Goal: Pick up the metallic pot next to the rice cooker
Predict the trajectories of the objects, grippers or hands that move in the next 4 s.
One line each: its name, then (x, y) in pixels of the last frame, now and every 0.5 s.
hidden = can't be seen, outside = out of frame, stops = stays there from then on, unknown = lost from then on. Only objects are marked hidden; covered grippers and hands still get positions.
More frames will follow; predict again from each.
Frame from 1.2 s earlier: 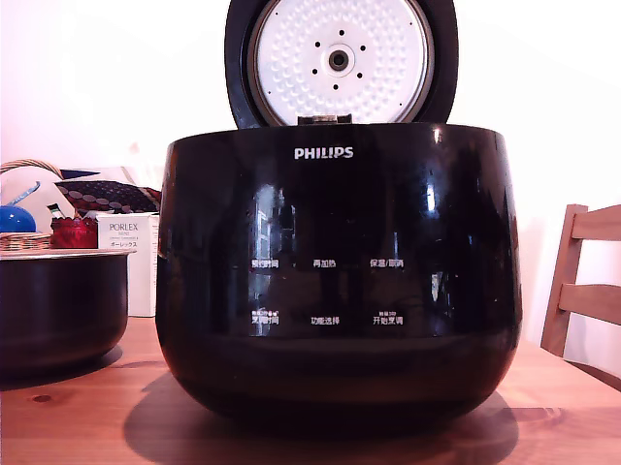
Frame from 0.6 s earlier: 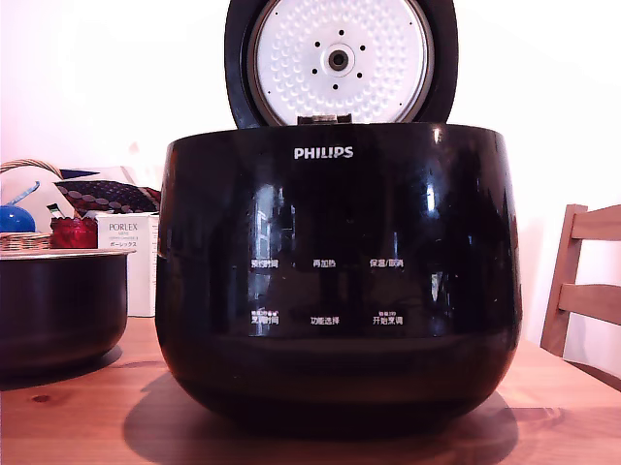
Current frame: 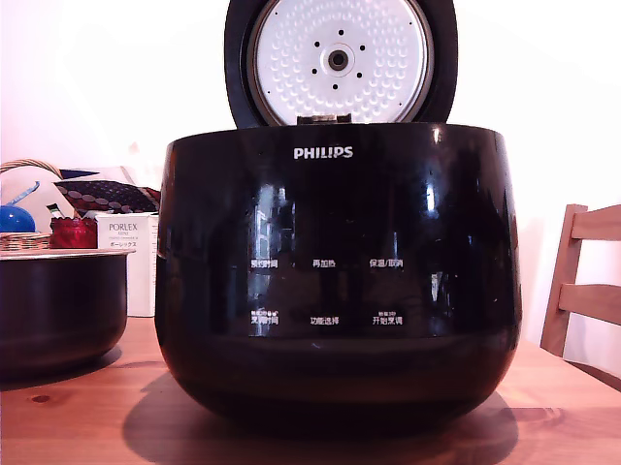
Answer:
dark metal pot: (44, 312) (44, 312) (44, 312) (44, 312) (40, 311) (32, 307) (24, 304) (13, 246) (14, 157)

